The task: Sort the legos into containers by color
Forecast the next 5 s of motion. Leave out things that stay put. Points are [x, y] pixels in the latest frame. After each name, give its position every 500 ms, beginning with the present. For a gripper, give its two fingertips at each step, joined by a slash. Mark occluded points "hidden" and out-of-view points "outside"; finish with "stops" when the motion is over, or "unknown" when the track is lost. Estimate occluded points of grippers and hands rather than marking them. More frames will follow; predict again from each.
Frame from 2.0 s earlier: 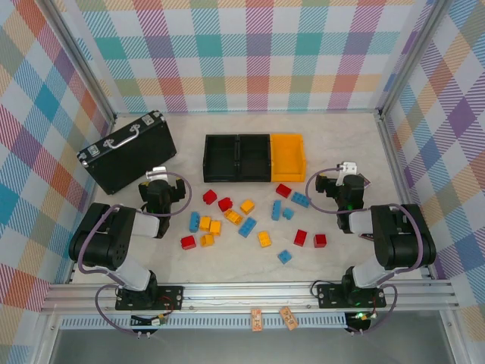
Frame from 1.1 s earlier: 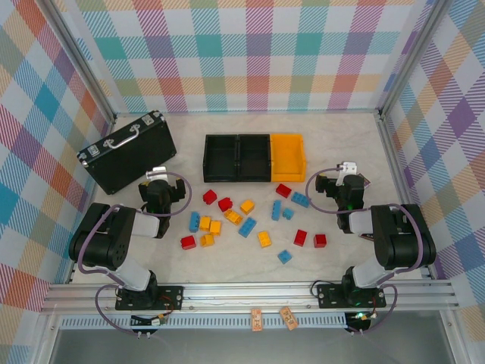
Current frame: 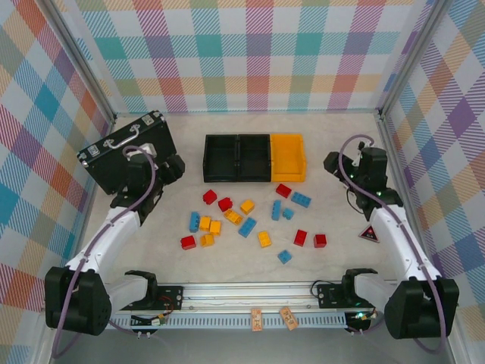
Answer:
red square lego brick: [320, 240] [320, 240] [320, 240] [315, 226] [311, 212] [304, 193] [290, 162] [288, 162] [293, 167] hidden hidden
robot's left gripper: [158, 170]/[177, 160] [212, 207]/[227, 205] [220, 217]/[235, 217] [223, 221]/[238, 222] [224, 220]/[239, 221] [224, 207]/[239, 205] [221, 201]/[236, 198] [219, 201]/[234, 198] [216, 201]/[232, 199] [216, 203]/[232, 200] [217, 205]/[233, 203]
robot's right gripper: [331, 158]/[347, 168] [319, 207]/[334, 215] [314, 233]/[332, 239] [315, 237]/[325, 240] [317, 234]/[324, 237] [301, 185]/[309, 187] [288, 157]/[295, 159] [284, 158]/[293, 159] [285, 156]/[296, 158] [289, 176]/[301, 179] [276, 197]/[288, 199]

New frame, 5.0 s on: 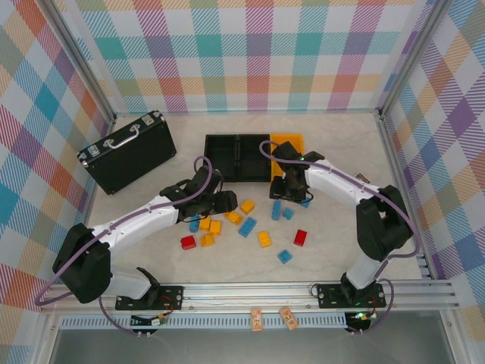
long blue lego brick: [276, 210] [276, 210] [269, 199] [259, 180] [254, 165] [255, 162] [252, 167] stops
robot's left gripper: [217, 205]/[233, 202] [214, 209]/[230, 206] [213, 211]/[229, 208] [213, 209]/[228, 206] [212, 206]/[228, 203] [211, 205]/[227, 202] [210, 208]/[226, 205] [210, 214]/[227, 212] [211, 224]/[228, 221] [218, 225]/[235, 224] [216, 222]/[233, 222]
robot's right gripper: [276, 197]/[288, 199] [272, 203]/[282, 204] [270, 201]/[274, 201] [256, 171]/[261, 171] [252, 159]/[257, 159] [250, 155]/[258, 155] [254, 156]/[264, 156] [269, 180]/[280, 181] [277, 195]/[287, 198] stops

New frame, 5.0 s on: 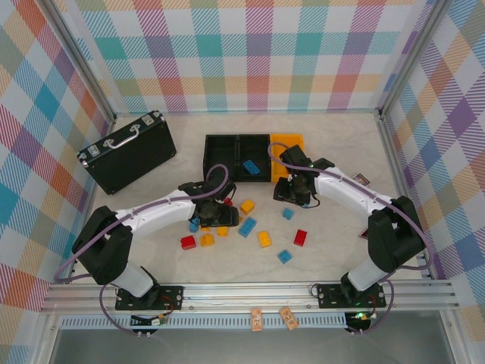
yellow square lego brick: [223, 230] [224, 228] [226, 215] [224, 185] [219, 163] [224, 168] stops
small blue lego brick: [288, 213] [288, 213] [288, 213] [288, 213] [288, 213] [288, 213] [288, 213] [287, 211] [285, 203] [282, 195] [277, 183]
robot's left gripper: [216, 222]/[233, 222] [221, 227]/[228, 228] [222, 212]/[230, 212] [221, 184]/[228, 183] [216, 162]/[223, 161] [213, 161]/[226, 160] [213, 164]/[226, 163] [215, 191]/[228, 189] [220, 207]/[233, 205] stops
robot's right gripper: [278, 198]/[289, 200] [280, 201]/[291, 203] [278, 198]/[288, 201] [270, 196]/[279, 199] [269, 197]/[279, 199] [272, 200]/[281, 203] [278, 201]/[290, 204] [281, 201]/[295, 204] [281, 210]/[297, 214] [285, 210]/[292, 212] [273, 175]/[280, 178]

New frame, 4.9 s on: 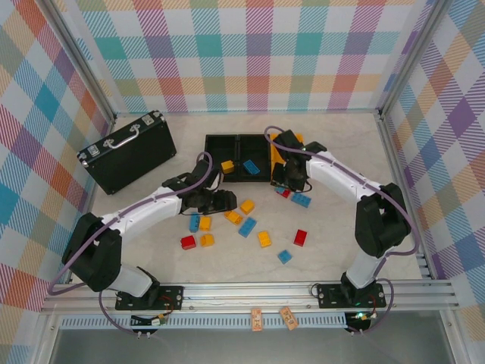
small blue lego brick: [280, 188] [264, 162] [256, 151] stops
red rectangular lego brick: [300, 237] [300, 237] [300, 237] [300, 237] [300, 237] [300, 237] [300, 237] [300, 237] [297, 229] [289, 189] [286, 165]
robot's left gripper: [220, 208]/[234, 205] [217, 206]/[230, 204] [213, 209]/[226, 206] [212, 210]/[226, 206] [214, 210]/[228, 206] [223, 214]/[236, 212] [231, 221]/[244, 222] [233, 223]/[246, 224] [234, 222]/[247, 224] [232, 213]/[245, 214] [229, 208]/[243, 208]
robot's right gripper: [277, 185]/[284, 187] [259, 154]/[267, 156] [249, 149]/[257, 150] [249, 149]/[260, 150] [263, 151]/[275, 152] [286, 193]/[301, 196] [295, 231]/[311, 235] [294, 236]/[307, 240] [295, 233]/[302, 235] [287, 186]/[293, 187] [283, 165]/[289, 166]

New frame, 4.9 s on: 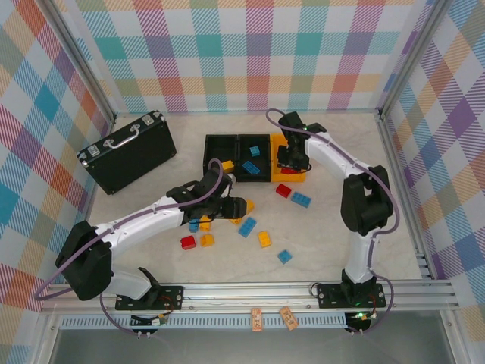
red lego brick: [188, 242] [188, 242] [188, 242] [188, 242] [188, 242] [188, 242] hidden hidden hidden [247, 181] [280, 162]
robot's left gripper: [229, 209]/[243, 209] [227, 208]/[241, 208] [226, 208]/[240, 208] [216, 211]/[231, 210] [188, 228]/[205, 224] [176, 245]/[196, 238] [184, 242]/[194, 238] [184, 238]/[194, 235] [203, 206]/[213, 204] [242, 181]/[252, 179] [276, 163]/[285, 161]
robot's right gripper: [284, 166]/[290, 168] [280, 163]/[289, 165] [280, 162]/[290, 165] [278, 175]/[289, 177] [253, 197]/[265, 197] [249, 205]/[260, 205] [247, 206]/[258, 206] [248, 207]/[260, 206] [261, 199]/[273, 201] [286, 199]/[297, 203] [295, 199]/[306, 204]

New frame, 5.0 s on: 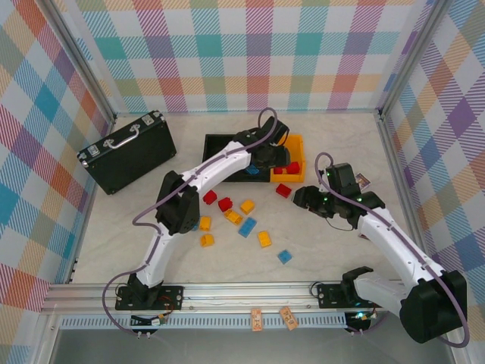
robot's left gripper: [276, 163]/[285, 162] [282, 159]/[294, 157] [279, 158]/[294, 156] [266, 169]/[281, 168] [245, 198]/[260, 197] [237, 204]/[252, 203] [231, 206]/[247, 206] [231, 206]/[247, 206] [223, 210]/[239, 208] [217, 207]/[232, 204] [211, 209]/[227, 206]
robot's right gripper: [295, 199]/[306, 204] [298, 199]/[308, 204] [299, 198]/[310, 203] [304, 204]/[316, 210] [303, 206]/[317, 213] [297, 189]/[314, 194] [290, 193]/[306, 198] [294, 207]/[302, 209] [289, 198]/[296, 199] [264, 167]/[271, 167] [256, 159]/[262, 159]

